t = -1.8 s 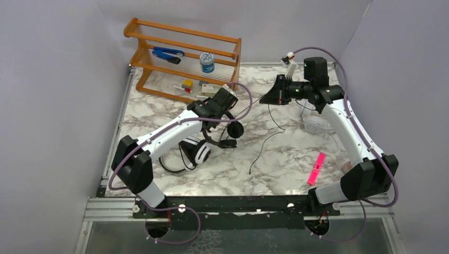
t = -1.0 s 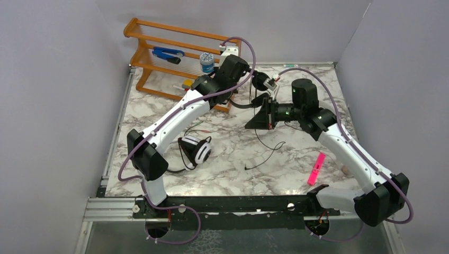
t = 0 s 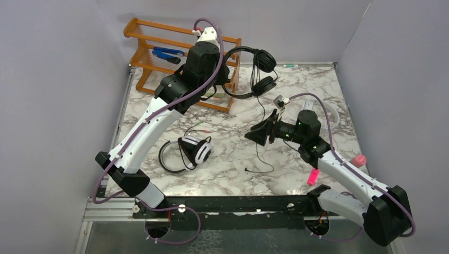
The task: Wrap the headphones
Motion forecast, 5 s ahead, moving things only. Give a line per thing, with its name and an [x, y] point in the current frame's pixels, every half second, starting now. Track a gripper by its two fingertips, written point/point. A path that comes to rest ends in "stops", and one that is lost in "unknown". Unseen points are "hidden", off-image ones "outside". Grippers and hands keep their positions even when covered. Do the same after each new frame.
black wired headphones: [250, 72] [251, 71] [252, 70] [251, 69] [249, 68] [247, 68] [247, 67] [248, 67] [243, 82] [233, 109] [226, 129]
robot's left gripper: [228, 70]/[228, 70] [230, 70]/[230, 70] [232, 69]/[232, 69] [231, 67]/[231, 67] [229, 66]/[229, 66] [227, 66]/[227, 66] [228, 66]/[228, 66] [229, 66]/[229, 66] [237, 67]/[237, 67] [225, 90]/[225, 90] [217, 114]/[217, 114]
robot's right gripper: [245, 134]/[250, 128] [245, 147]/[249, 139] [245, 143]/[253, 137] [247, 143]/[256, 140] [246, 143]/[255, 141] [246, 144]/[255, 143] [244, 135]/[251, 134] [246, 131]/[246, 130] [242, 128]/[243, 128] [249, 122]/[249, 122] [259, 99]/[260, 99]

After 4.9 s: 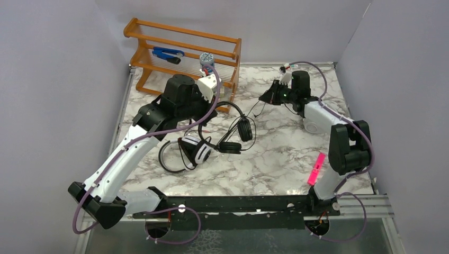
black wired headphones: [227, 128] [222, 132] [218, 131] [221, 131] [225, 127] [230, 112] [235, 97] [238, 90] [241, 85] [238, 100] [234, 117]
robot's left gripper: [217, 114]/[217, 114] [210, 119]/[210, 119] [203, 119]/[203, 119] [205, 120]/[205, 120] [207, 122]/[207, 122] [210, 114]/[210, 114] [215, 97]/[215, 97] [217, 83]/[217, 83] [224, 85]/[224, 85] [226, 92]/[226, 92] [223, 111]/[223, 111]
robot's right gripper: [259, 99]/[259, 99] [262, 85]/[262, 85] [264, 86]/[264, 86] [263, 80]/[263, 80] [247, 89]/[248, 89] [236, 115]/[236, 115] [235, 133]/[235, 133] [239, 136]/[239, 136] [236, 125]/[237, 124] [236, 118]/[237, 118] [239, 124]/[241, 123]

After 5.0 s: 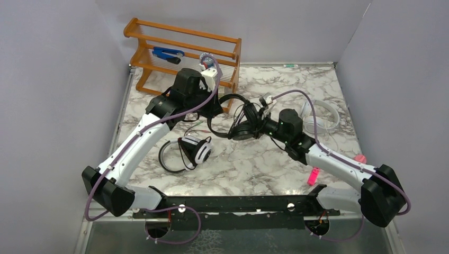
black wired headphones: [234, 117] [233, 130] [232, 143] [235, 153] [238, 149] [237, 126] [236, 104] [235, 96] [233, 89] [226, 86] [209, 88]
robot's left gripper: [223, 111]/[223, 111] [218, 116]/[218, 116] [230, 123]/[230, 123] [237, 138]/[237, 138] [241, 137]/[241, 137] [232, 109]/[232, 109] [219, 94]/[219, 94] [217, 91]/[217, 91] [214, 87]/[214, 87] [205, 85]/[205, 85] [186, 88]/[186, 88]
robot's right gripper: [239, 124]/[241, 123] [242, 132]/[243, 131] [254, 156]/[255, 155] [260, 168]/[261, 168] [263, 153]/[271, 154] [263, 130]/[276, 130] [257, 125]/[270, 120] [246, 140]/[248, 126] [231, 138]/[231, 134] [255, 125]/[255, 125] [286, 110]/[286, 110]

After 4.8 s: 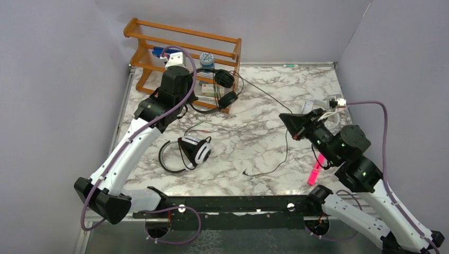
black wired headphones: [215, 91] [201, 84] [188, 77] [195, 76] [201, 76] [207, 93] [213, 109] [214, 83] [211, 77] [210, 73] [209, 72]
robot's left gripper: [191, 89]/[191, 89] [183, 89]/[183, 89] [160, 75]/[160, 75] [172, 73]/[172, 73] [177, 73]/[177, 73] [185, 84]/[185, 84] [196, 93]/[196, 93] [198, 73]/[198, 73] [190, 76]/[190, 76] [189, 70]/[189, 70] [188, 66]/[188, 66]
robot's right gripper: [281, 113]/[282, 113] [301, 98]/[301, 98] [287, 132]/[289, 132] [259, 119]/[266, 109] [224, 120]/[224, 108] [236, 73]/[236, 73] [261, 87]/[261, 87] [255, 109]/[269, 105] [252, 112]/[260, 99] [223, 146]/[223, 131] [211, 146]/[211, 142]

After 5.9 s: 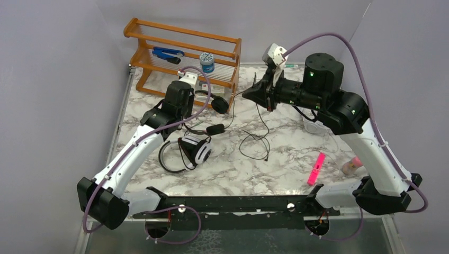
black wired headphones: [206, 114] [210, 121] [223, 129] [224, 126] [221, 119] [218, 113] [220, 116] [223, 121] [226, 115] [228, 93] [225, 77]
robot's left gripper: [187, 105]/[187, 105] [194, 110]/[194, 110] [213, 116]/[213, 116] [216, 126]/[216, 126] [206, 117]/[206, 117] [204, 102]/[204, 102] [199, 104]/[199, 104] [206, 108]/[206, 108] [212, 104]/[212, 104] [211, 88]/[211, 88] [205, 72]/[205, 72]
robot's right gripper: [243, 93]/[243, 93] [223, 87]/[223, 87] [212, 94]/[212, 93] [225, 100]/[225, 99] [243, 132]/[243, 132] [242, 135]/[242, 134] [243, 122]/[243, 122] [228, 115]/[228, 115] [211, 113]/[211, 113] [206, 130]/[207, 129] [218, 132]/[219, 130]

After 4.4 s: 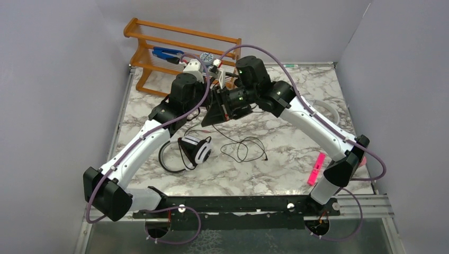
black wired headphones: [229, 97] [226, 81] [223, 66] [222, 59] [224, 63] [221, 97] [216, 128] [211, 130] [211, 115] [214, 89] [222, 66]
robot's left gripper: [213, 92]/[213, 92] [205, 73]/[205, 73] [206, 67]/[206, 67] [206, 58]/[206, 58] [204, 56]/[204, 56] [213, 83]/[213, 83] [206, 114]/[206, 114] [199, 120]/[199, 120] [192, 111]/[192, 111] [193, 90]/[193, 90] [201, 56]/[201, 56]
robot's right gripper: [202, 124]/[203, 124] [218, 133]/[219, 132] [218, 142]/[225, 133] [224, 147]/[228, 138] [244, 138]/[244, 138] [258, 113]/[258, 113] [263, 79]/[263, 79] [262, 47]/[262, 47] [237, 68]/[237, 68] [235, 122]/[235, 122] [236, 150]/[236, 150]

